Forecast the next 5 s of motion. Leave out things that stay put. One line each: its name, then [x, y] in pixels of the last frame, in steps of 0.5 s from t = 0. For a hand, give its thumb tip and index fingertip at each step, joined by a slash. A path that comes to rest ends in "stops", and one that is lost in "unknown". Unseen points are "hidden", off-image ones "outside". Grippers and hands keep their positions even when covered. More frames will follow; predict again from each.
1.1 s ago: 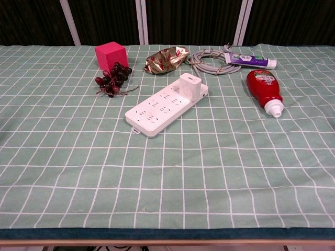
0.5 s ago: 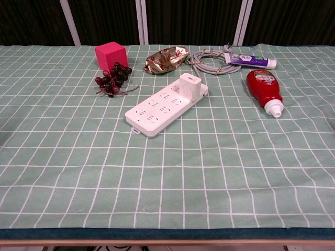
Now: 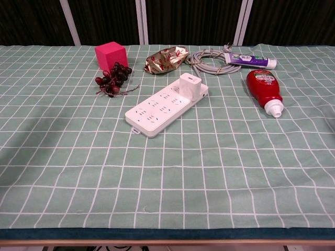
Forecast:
left robot hand: outside [55, 85]/[90, 54] [116, 106]/[144, 83] [135, 120]/[160, 99] [143, 130]/[167, 112] [144, 132]/[168, 115] stops
right robot hand: outside outside outside [294, 90]/[262, 27] [252, 95]/[216, 41] [224, 102]/[188, 55] [210, 104]/[181, 70] [199, 107]/[174, 78] [199, 107]/[178, 82] [194, 102]/[179, 84] [195, 101]/[179, 84]

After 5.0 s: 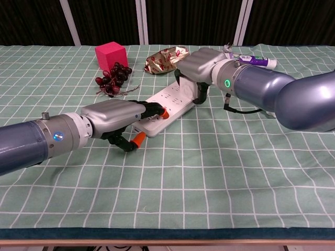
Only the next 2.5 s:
white charger plug: [189, 87] [189, 82] [193, 64] [222, 71] [265, 93] [270, 113]
left robot hand: [143, 134]/[167, 117] [143, 134]/[167, 117] [139, 130]/[162, 107] outside outside outside
right robot hand: [195, 101]/[179, 84] [196, 97]/[178, 76] [199, 80]/[182, 57] [226, 88]/[209, 64] [268, 111]/[251, 87] [291, 131]/[265, 82]

